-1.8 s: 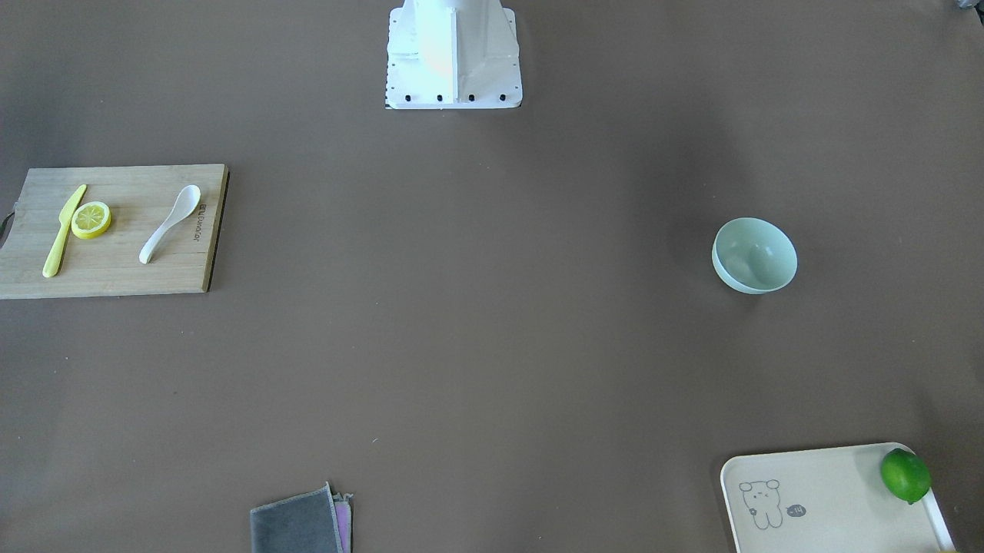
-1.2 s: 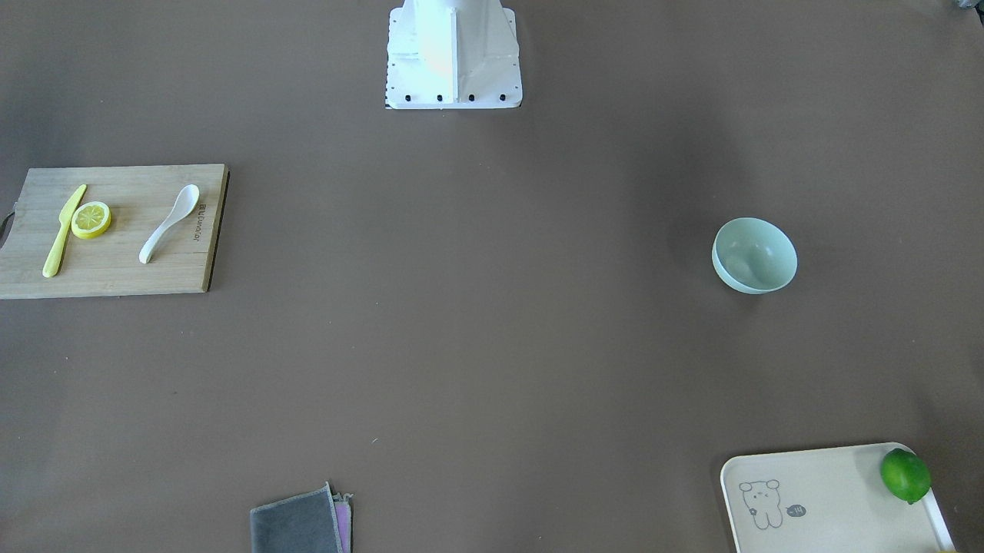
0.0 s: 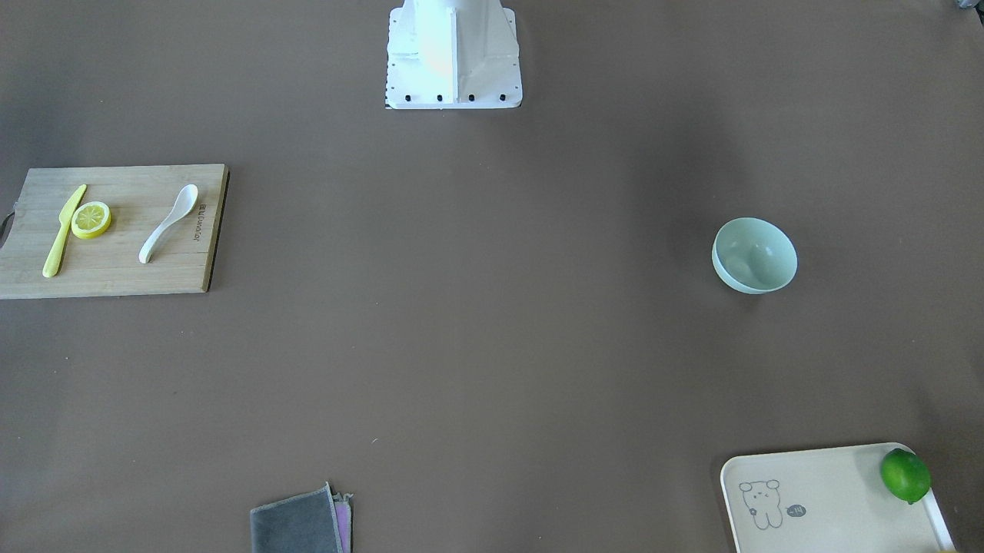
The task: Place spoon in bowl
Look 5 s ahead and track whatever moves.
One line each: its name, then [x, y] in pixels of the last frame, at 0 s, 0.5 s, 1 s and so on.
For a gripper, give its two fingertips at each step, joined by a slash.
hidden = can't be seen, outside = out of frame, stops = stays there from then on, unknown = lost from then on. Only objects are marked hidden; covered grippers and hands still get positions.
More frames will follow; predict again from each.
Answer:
robot's left gripper: outside outside outside outside outside outside/[971, 206] [935, 259]/[885, 248] [870, 266]/[823, 257] [822, 264]/[777, 253] [801, 267]/[760, 257] [770, 264]/[766, 263]
robot's right gripper: outside outside outside outside outside outside outside outside [18, 242]/outside [74, 236]/[9, 273] [109, 231]/[50, 271]

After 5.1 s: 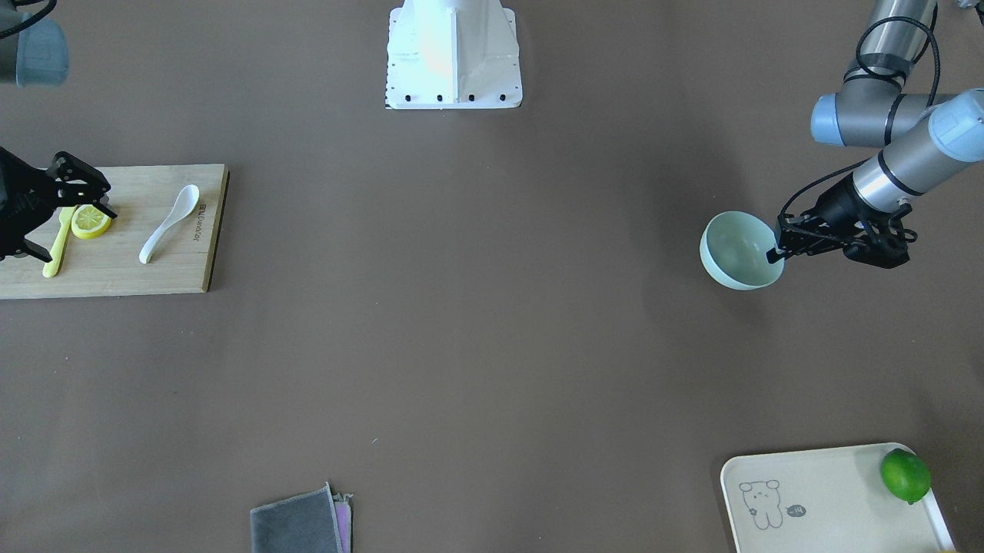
light green bowl: [741, 250] [677, 267] [590, 266] [501, 264] [469, 265] stops
robot's left gripper: [765, 262]/[763, 262] [708, 274]/[706, 274] [607, 288]/[604, 288] [518, 273]/[516, 273] [499, 266]/[496, 266] [498, 263]/[495, 263] [517, 259]/[479, 260] [537, 251]/[484, 253] stops
robot's right gripper: [116, 230]/[58, 270] [136, 223]/[80, 260] [131, 237]/[68, 248] [109, 254]/[47, 245] [122, 251]/[64, 237] [150, 242]/[93, 229] [160, 243]/[103, 230] [167, 243]/[112, 230] [179, 246]/[124, 233] [179, 263]/[127, 250] [180, 263]/[129, 251]

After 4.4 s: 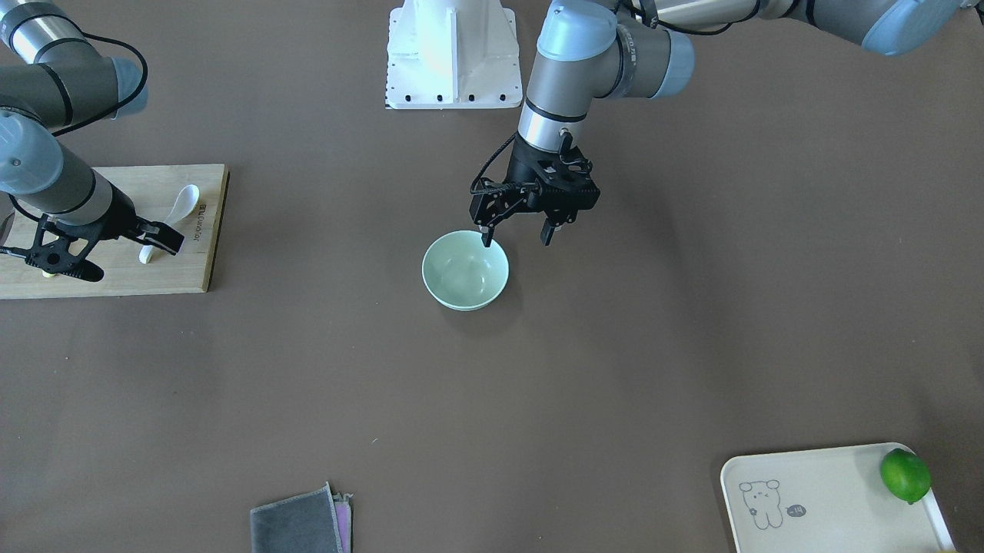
white spoon: [172, 220] [172, 220] [172, 220] [172, 220] [172, 220] [172, 220] [171, 218] [172, 216] [190, 215] [214, 215] [284, 222]
robot's left gripper: [537, 248]/[483, 250] [539, 249]/[486, 251] [540, 249]/[487, 251] [569, 246]/[514, 243] [582, 245]/[525, 241] [588, 247]/[530, 243] [590, 246]/[532, 242] [595, 248]/[537, 244] [611, 256]/[553, 254] [720, 272]/[659, 266] [912, 267]/[841, 255]
robot's right gripper: [178, 260]/[126, 247] [181, 265]/[131, 252] [173, 253]/[122, 240] [183, 251]/[134, 237] [184, 251]/[135, 237] [185, 252]/[138, 238] [176, 252]/[150, 244] [175, 247]/[167, 244] [181, 240]/[173, 238] [218, 246]/[209, 245] [273, 250]/[263, 250]

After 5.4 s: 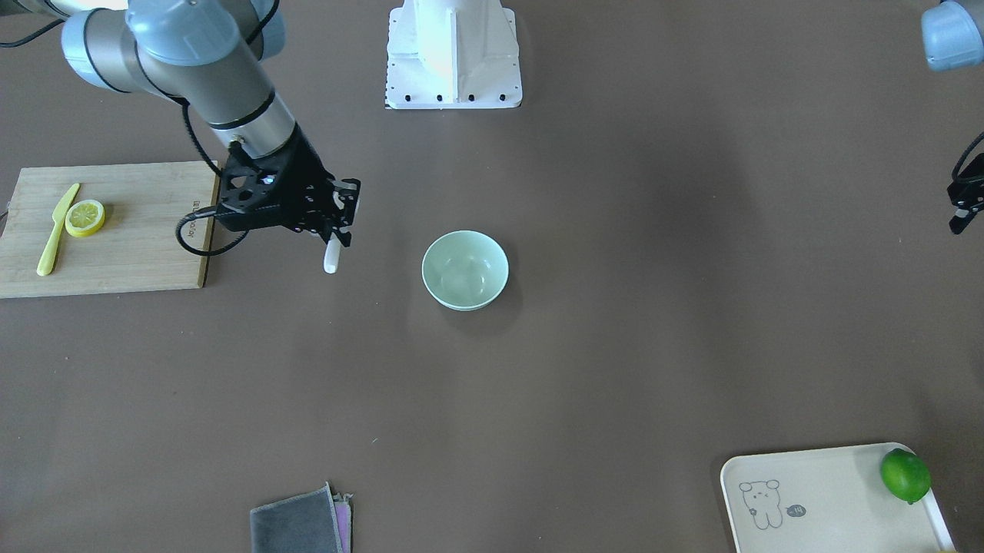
white spoon: [338, 227] [426, 261] [454, 274] [471, 283] stops
robot's left gripper: outside/[950, 231] outside outside outside outside outside outside outside outside stops
robot's right gripper: [349, 253]/[339, 255] [437, 277]/[427, 279] [472, 313]/[462, 315] [483, 298]/[472, 300] [479, 277]/[422, 289] [320, 244]/[252, 262] [88, 228]/[12, 254] outside outside outside outside

